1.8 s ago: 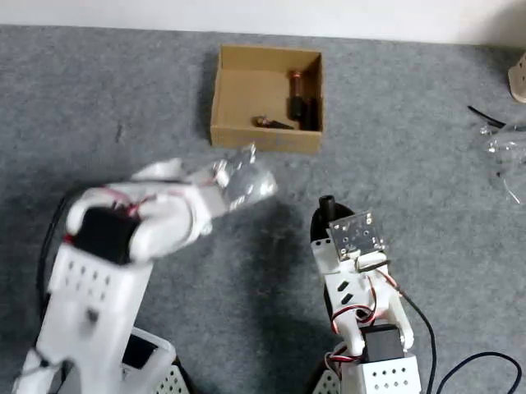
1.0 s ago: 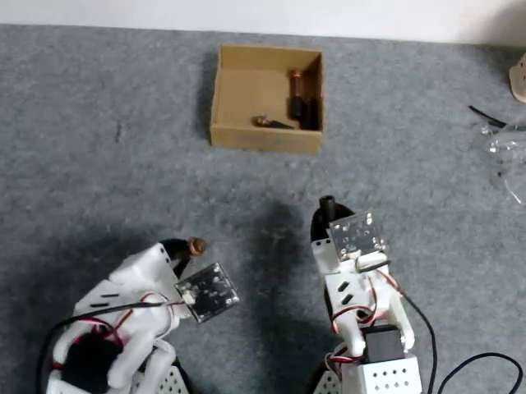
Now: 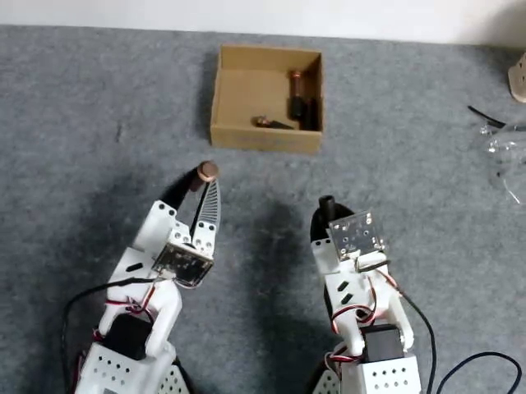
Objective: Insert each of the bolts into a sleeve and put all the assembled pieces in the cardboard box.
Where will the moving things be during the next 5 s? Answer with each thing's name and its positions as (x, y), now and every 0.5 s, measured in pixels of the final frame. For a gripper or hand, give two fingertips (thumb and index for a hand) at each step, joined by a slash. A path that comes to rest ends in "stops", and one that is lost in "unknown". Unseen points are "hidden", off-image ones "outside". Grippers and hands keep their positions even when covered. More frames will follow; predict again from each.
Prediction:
copper bolt: (202, 178) (203, 175) (195, 167) (216, 182) (238, 197) (250, 208) (260, 220) (262, 223) (269, 230) (286, 226) (304, 218)
black sleeve: (328, 210) (284, 223) (265, 230) (265, 230) (265, 230) (268, 231) (268, 231) (268, 231) (271, 231) (286, 225) (303, 218)
left gripper: (198, 170)/(215, 177) (196, 174)/(214, 174) (182, 162)/(195, 155) (204, 174)/(217, 169) (226, 187)/(240, 182) (238, 197)/(253, 194) (247, 207)/(263, 205) (249, 209)/(265, 208) (230, 199)/(284, 215) (195, 186)/(233, 197) (158, 172)/(163, 172)
right gripper: (320, 209)/(336, 205) (275, 223)/(292, 215) (256, 231)/(271, 220) (256, 231)/(271, 220) (256, 231)/(271, 220) (259, 232)/(275, 221) (259, 232)/(274, 220) (259, 231)/(274, 220) (262, 232)/(278, 220) (276, 225)/(293, 214) (293, 215)/(311, 207)

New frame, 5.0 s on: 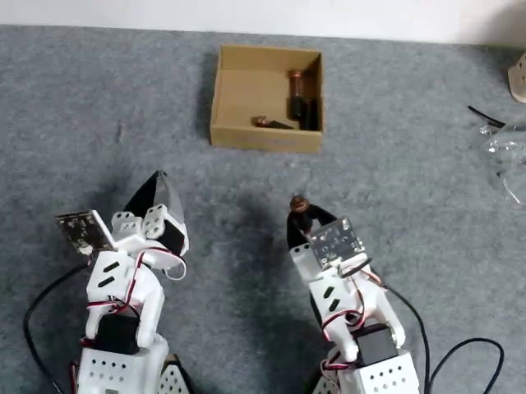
copper bolt: (304, 218) (313, 214) (314, 216) (313, 221) (313, 224) hidden hidden hidden hidden hidden hidden
black sleeve: (303, 218) (313, 214) (314, 216) (313, 222) (313, 225) hidden hidden hidden hidden hidden hidden
left gripper: (158, 172)/(163, 172) (160, 176)/(165, 178) (161, 179)/(166, 181) (161, 179)/(166, 181) (161, 179)/(166, 181) (161, 179)/(166, 181) (161, 179)/(166, 181) (164, 179)/(168, 181) (167, 180)/(172, 182) stops
right gripper: (293, 215)/(311, 207) (302, 211)/(321, 204) (303, 213)/(322, 205) (303, 219)/(322, 212) (303, 217)/(321, 210) (302, 200)/(319, 195) (300, 183)/(317, 179) (301, 137)/(316, 134) (286, 107)/(300, 104) (273, 109)/(287, 104) (272, 111)/(289, 105)
human hand: outside outside outside outside outside outside outside outside (337, 380)/(385, 388) (331, 383)/(373, 390) outside

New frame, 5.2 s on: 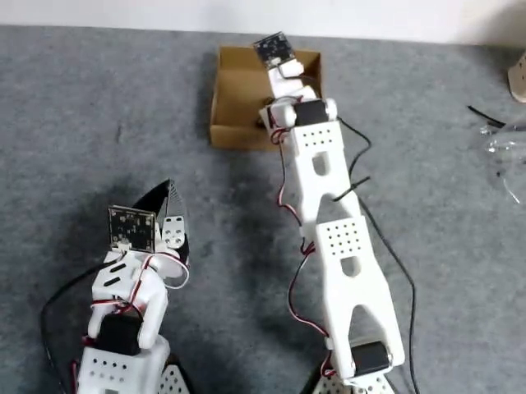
left gripper: (168, 180)/(173, 181) (168, 180)/(173, 181) (168, 180)/(173, 181) (168, 180)/(173, 181) (168, 180)/(173, 181) (168, 180)/(173, 181) (168, 180)/(173, 181) (168, 180)/(173, 181) (168, 180)/(173, 181) (168, 182)/(173, 183) (162, 228)/(167, 230)
right gripper: (272, 111)/(291, 104) (278, 109)/(305, 104) (292, 90)/(330, 86) (318, 39)/(367, 45) (325, 76)/(385, 80) (330, 127)/(384, 135) (335, 178)/(384, 189) (332, 204)/(374, 213) (331, 223)/(365, 230) (337, 250)/(367, 255) (337, 272)/(365, 275)

